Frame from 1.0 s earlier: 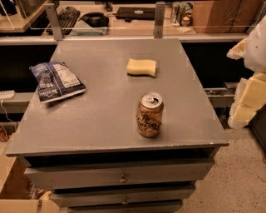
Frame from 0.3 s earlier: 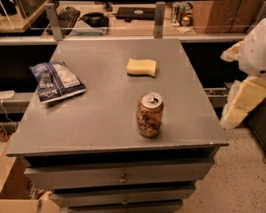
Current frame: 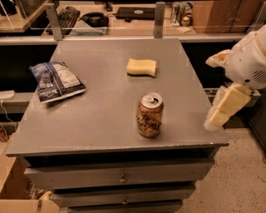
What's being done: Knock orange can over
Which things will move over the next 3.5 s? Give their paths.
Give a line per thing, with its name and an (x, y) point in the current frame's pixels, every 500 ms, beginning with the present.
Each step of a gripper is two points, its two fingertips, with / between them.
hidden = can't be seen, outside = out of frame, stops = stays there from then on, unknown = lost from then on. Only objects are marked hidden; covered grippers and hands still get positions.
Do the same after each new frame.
orange soda can: (150, 115) (150, 115) (145, 113) (138, 109) (132, 106) (119, 95) (119, 97) (117, 99)
robot gripper: (207, 62)/(208, 127) (190, 72)/(191, 133) (171, 72)/(172, 130) (153, 67)/(151, 124) (134, 63)/(130, 117) (119, 54)/(112, 106) (129, 53)/(123, 106) (142, 54)/(138, 107)

